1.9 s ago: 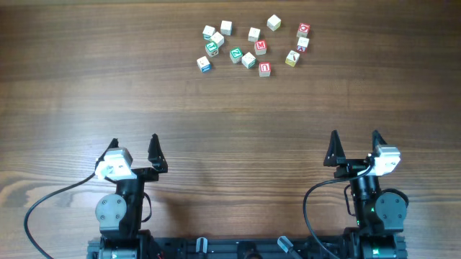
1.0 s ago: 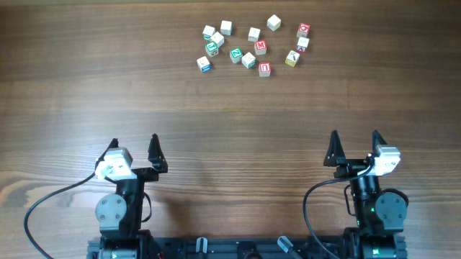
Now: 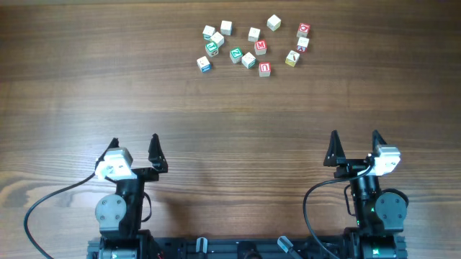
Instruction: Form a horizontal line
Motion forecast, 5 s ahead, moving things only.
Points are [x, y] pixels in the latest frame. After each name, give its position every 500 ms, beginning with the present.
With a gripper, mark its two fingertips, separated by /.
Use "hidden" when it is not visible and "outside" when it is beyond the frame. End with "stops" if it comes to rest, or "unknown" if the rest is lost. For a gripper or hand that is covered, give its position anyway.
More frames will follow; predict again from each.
robot's left gripper: [117, 139]/[154, 135] [106, 126]/[149, 125] [87, 65]/[135, 60] [142, 9]/[184, 7] [179, 32]/[213, 30] [187, 63]/[215, 56] [192, 66]/[214, 60] [199, 65]/[206, 64] [235, 91]/[243, 90] [278, 118]/[286, 118] [295, 128]/[307, 128]

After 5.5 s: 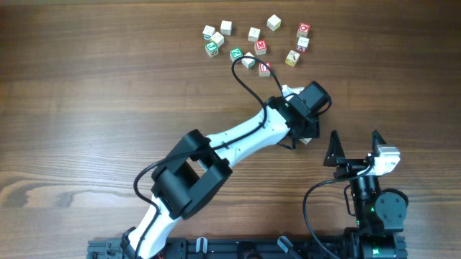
red U letter block: [264, 69] [264, 69] hidden hidden hidden hidden [274, 145] stops
robot's left gripper: [290, 129]/[314, 128] [254, 45]/[279, 42] [261, 68]/[271, 68] [256, 80]/[263, 80] [262, 130]/[269, 130] [270, 135]/[280, 135] [256, 118]/[279, 116] [230, 50]/[260, 41] [226, 47]/[256, 42] [223, 51]/[245, 45] [233, 57]/[238, 56]

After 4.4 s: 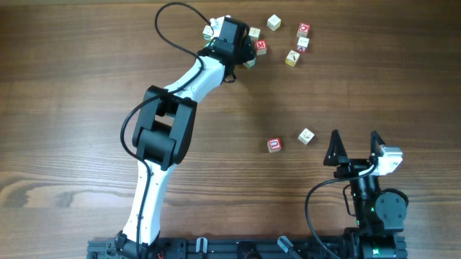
green Z letter block: hidden hidden hidden [238, 125] [242, 144] [246, 147] stops
robot's left gripper: [222, 52]/[247, 46] [235, 53]/[240, 52] [221, 77]/[228, 76] [243, 111]/[251, 112] [244, 137]/[251, 137] [240, 135]/[257, 136] [210, 100]/[233, 93] [213, 133]/[213, 132] [228, 149]/[231, 147] [235, 151]/[238, 150] [236, 152]/[239, 150]
robot's right gripper: [335, 132]/[371, 133] [339, 130]/[367, 135] [336, 130]/[363, 135] [337, 129]/[364, 131] [331, 109]/[365, 114] [324, 112]/[355, 120] [300, 129]/[303, 130] [286, 140]/[288, 141] [281, 143]/[283, 144] [277, 145]/[278, 146] [286, 148]/[286, 148]

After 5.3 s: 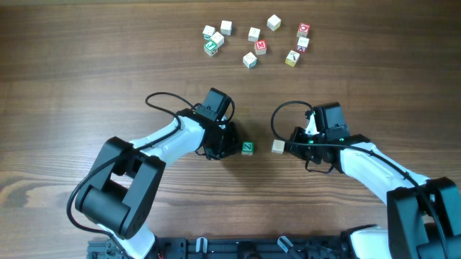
red U letter block: [278, 147] [272, 147] [268, 147] [267, 146] [266, 142] [265, 133] [265, 129] [268, 132] stops
green Z letter block: [248, 148] [252, 147] [253, 147] [254, 145] [254, 141] [254, 135] stops
robot's left gripper: [237, 152]/[240, 150] [241, 149]/[244, 147] [244, 145]/[247, 143] [246, 146]/[249, 144] [249, 136]/[252, 134] [243, 132]/[247, 129] [246, 127]/[246, 127] [251, 131]/[251, 131] [210, 106]/[211, 106] [185, 92]/[185, 91] [189, 94]/[189, 94]
robot's right gripper: [286, 145]/[286, 145] [280, 145]/[280, 145] [275, 144]/[275, 144] [274, 150]/[274, 151] [271, 148]/[272, 148] [270, 133]/[270, 133] [269, 131]/[270, 131] [279, 136]/[279, 136] [280, 136]/[281, 136] [259, 143]/[260, 143] [257, 146]/[257, 146]

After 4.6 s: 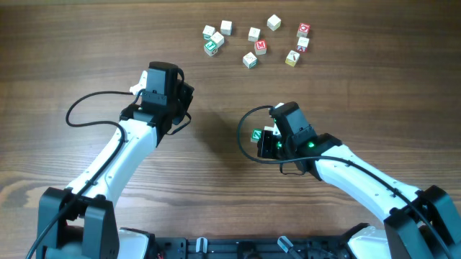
robot's right gripper: [259, 144]/[259, 144] [255, 147]/[255, 147] [253, 147]/[254, 147] [255, 144]/[255, 144] [256, 141]/[256, 141] [256, 140]/[256, 140] [269, 147]/[269, 147] [284, 131]/[284, 131] [282, 129]/[282, 129] [279, 130]/[280, 130] [277, 129]/[277, 129]

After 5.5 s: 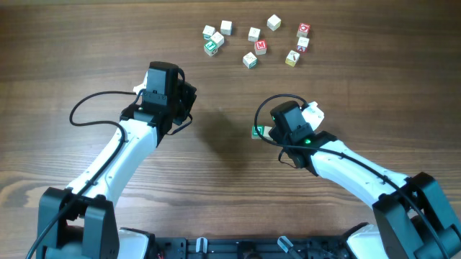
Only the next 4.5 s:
robot's right gripper: [283, 130]/[284, 130] [281, 132]/[281, 132] [278, 129]/[278, 129] [277, 129]/[278, 129] [275, 132]/[275, 132] [277, 130]/[277, 130] [276, 127]/[276, 128] [276, 127]/[276, 127] [273, 129]/[274, 129] [306, 115]/[314, 122]

